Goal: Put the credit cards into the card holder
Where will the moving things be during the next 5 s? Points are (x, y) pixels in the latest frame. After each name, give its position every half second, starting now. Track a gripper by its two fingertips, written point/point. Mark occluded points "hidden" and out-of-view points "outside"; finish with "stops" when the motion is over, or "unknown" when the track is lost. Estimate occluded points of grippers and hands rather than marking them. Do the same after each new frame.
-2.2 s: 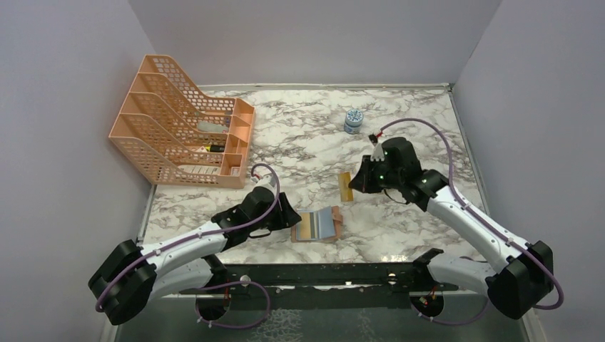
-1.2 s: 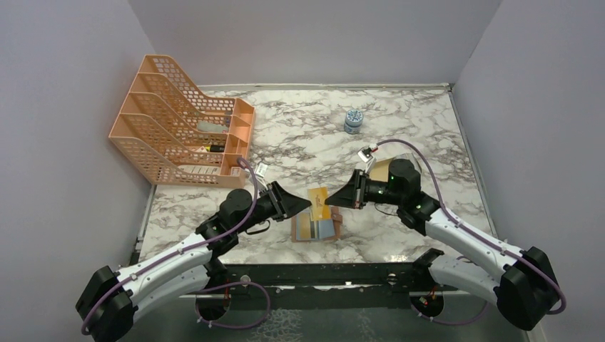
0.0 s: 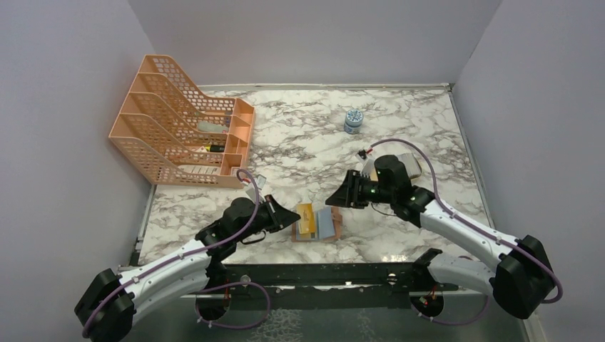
gold credit card: (305, 218) (303, 224) (309, 226) (313, 225) stops
robot's left gripper: (299, 215)/(299, 215) (299, 222)/(299, 222) (305, 222)/(305, 222) (310, 221)/(310, 221) (309, 224)/(309, 224) (311, 222)/(311, 222) (310, 221)/(310, 221) (308, 221)/(308, 221) (310, 220)/(310, 220) stops
robot's right gripper: (327, 202)/(333, 203) (323, 212)/(328, 212) (332, 219)/(335, 219) (333, 219)/(336, 219) (335, 220)/(338, 220) stops

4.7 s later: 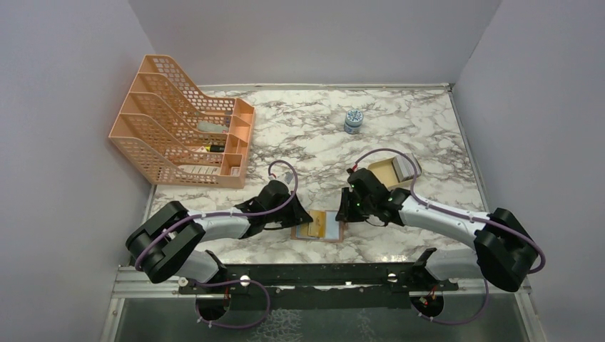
robot's left gripper: (311, 219)/(312, 219) (309, 218)/(314, 217) (316, 222)/(318, 221) (320, 223)/(322, 223) (320, 222)/(325, 221) (311, 212)/(321, 211) (290, 211)/(301, 208) (290, 218)/(300, 215) (294, 217)/(304, 214) (296, 218)/(305, 215) (300, 219)/(306, 217)
robot's right gripper: (337, 218)/(341, 218) (340, 225)/(342, 225) (339, 225)/(341, 225) (338, 224)/(340, 224) (338, 217)/(342, 217) (335, 213)/(339, 213) (318, 220)/(323, 220) (312, 221)/(317, 221) stops

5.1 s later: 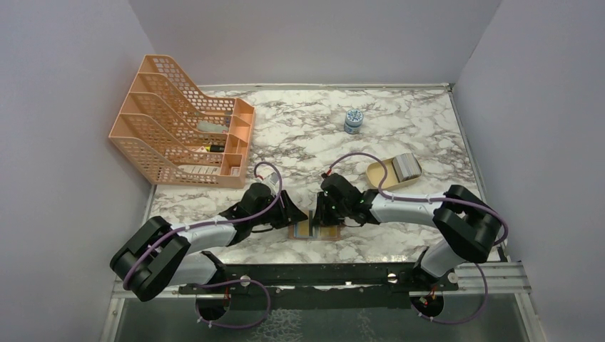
grey card with black stripe: (401, 167) (401, 167) (401, 167) (401, 167) hidden (401, 167) (401, 167) (401, 167) (401, 167) (400, 168) (370, 176)
robot's left gripper: (301, 219)/(307, 216) (312, 215)/(318, 212) (317, 216)/(324, 214) (324, 217)/(333, 215) (310, 213)/(329, 214) (290, 204)/(313, 209) (284, 200)/(307, 209) (282, 200)/(305, 210) (281, 200)/(305, 211) (283, 206)/(304, 212) (289, 215)/(301, 217)
robot's right gripper: (313, 223)/(316, 223) (321, 206)/(328, 205) (334, 190)/(341, 189) (335, 186)/(344, 185) (345, 171)/(355, 169) (383, 154)/(396, 153) (394, 164)/(405, 162) (400, 166)/(407, 164) (401, 162)/(404, 162) (391, 163)/(392, 162) (371, 165)/(371, 165)

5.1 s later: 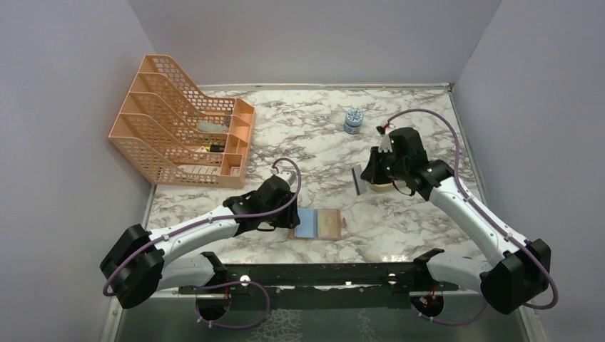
grey card with black stripe: (359, 180) (332, 211) (327, 219) (324, 222) (323, 222) (321, 222) (319, 222) (318, 222) stops
robot's left gripper: (290, 220)/(299, 221) (292, 227)/(294, 227) (295, 230)/(295, 230) stops
robot's right gripper: (362, 176)/(363, 176) (336, 205)/(336, 205) (330, 214)/(331, 214) (329, 217)/(330, 218) (328, 217)/(329, 218) (326, 218)/(326, 218) (324, 218)/(325, 219) (323, 217)/(324, 218) (322, 218)/(322, 218) (318, 216)/(325, 219) (314, 216)/(323, 219)

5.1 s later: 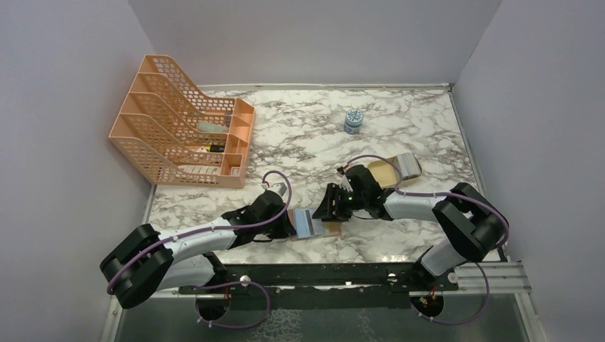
robot's left gripper: (295, 232)/(295, 232) (295, 232)/(295, 232) (295, 232)/(295, 232) (291, 227)/(294, 227) (286, 220)/(297, 220) (286, 218)/(300, 219) (286, 222)/(300, 223) (288, 221)/(302, 223) (291, 217)/(304, 219) stops
robot's right gripper: (314, 216)/(322, 219) (305, 220)/(313, 222) (305, 221)/(311, 222) (307, 220)/(313, 221) (322, 191)/(331, 190) (369, 161)/(379, 160) (393, 161)/(404, 160) (398, 163)/(408, 161) stops

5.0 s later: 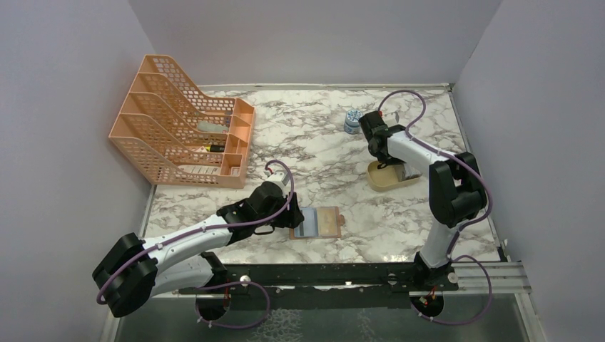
shiny silver credit card: (403, 167) (403, 167) (403, 167) (403, 167) (402, 167) (394, 167) (363, 171) (340, 192) (339, 195) (338, 198) (332, 209)
robot's left gripper: (289, 215)/(303, 217) (289, 214)/(303, 216) (291, 215)/(304, 216) (291, 215)/(305, 216) (292, 216)/(305, 217) (295, 215)/(308, 216) (310, 211)/(321, 210) (322, 201)/(328, 200) (326, 196)/(330, 196) (331, 194)/(331, 194) (324, 206)/(324, 206)
robot's right gripper: (402, 162)/(406, 161) (396, 160)/(397, 160) (397, 160)/(398, 160) (399, 162)/(400, 162) (401, 162)/(402, 162) (392, 158)/(393, 158) (365, 168)/(366, 168) (348, 187)/(348, 187) (346, 191)/(346, 191) (345, 194)/(346, 194) (346, 199)/(348, 201)

